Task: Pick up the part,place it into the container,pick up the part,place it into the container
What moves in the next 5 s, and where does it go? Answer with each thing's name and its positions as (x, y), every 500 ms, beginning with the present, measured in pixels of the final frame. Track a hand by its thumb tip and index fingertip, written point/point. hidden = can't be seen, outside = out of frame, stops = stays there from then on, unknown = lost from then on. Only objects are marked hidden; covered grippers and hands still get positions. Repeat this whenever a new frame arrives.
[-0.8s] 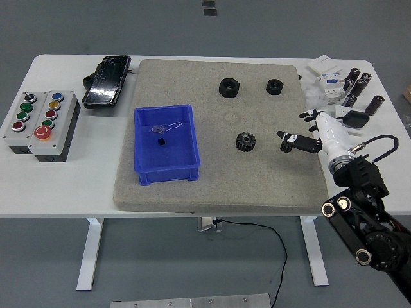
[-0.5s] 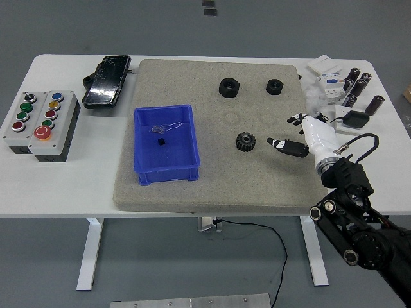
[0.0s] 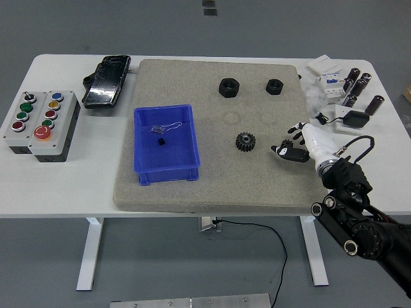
small black gear: (286, 146) (286, 146) (286, 146) (286, 146) (281, 145) (243, 126) (205, 134) (171, 148) (153, 157) stops
white and black robot hand: (272, 148)/(288, 132) (276, 151)/(286, 137) (279, 152)/(284, 138) (281, 153)/(283, 139) (277, 152)/(279, 138) (239, 133)/(240, 120) (202, 136)/(204, 120) (183, 135)/(187, 115) (207, 130)/(213, 108) (233, 142)/(244, 121) (228, 149)/(240, 128)

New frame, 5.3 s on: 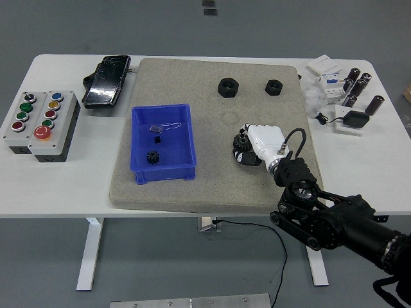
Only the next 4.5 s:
large black gear: (243, 142) (240, 134) (216, 130) (178, 135) (173, 152) (173, 155) (172, 159) stops
white and black robot hand: (234, 150)/(241, 132) (232, 142)/(237, 123) (210, 140)/(212, 118) (174, 147)/(173, 121) (175, 150)/(175, 122) (200, 112)/(214, 84) (288, 102)/(299, 88) (356, 108)/(350, 95) (368, 114)/(358, 92) (373, 106)/(365, 80)

